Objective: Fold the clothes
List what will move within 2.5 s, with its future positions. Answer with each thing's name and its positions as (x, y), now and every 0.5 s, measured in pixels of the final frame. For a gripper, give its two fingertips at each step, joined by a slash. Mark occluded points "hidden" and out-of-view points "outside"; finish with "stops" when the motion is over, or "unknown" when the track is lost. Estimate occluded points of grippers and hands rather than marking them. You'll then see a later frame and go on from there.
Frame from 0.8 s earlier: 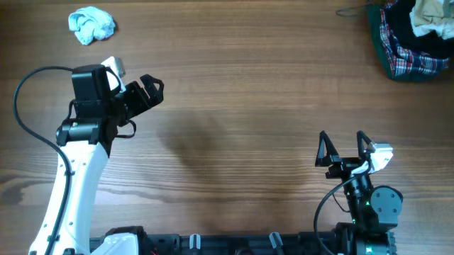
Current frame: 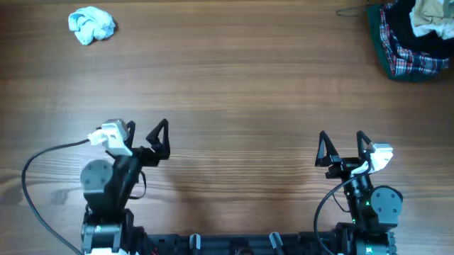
robot's left gripper: (134, 122)/(165, 121) (141, 129)/(172, 135) (138, 135)/(170, 139) stops

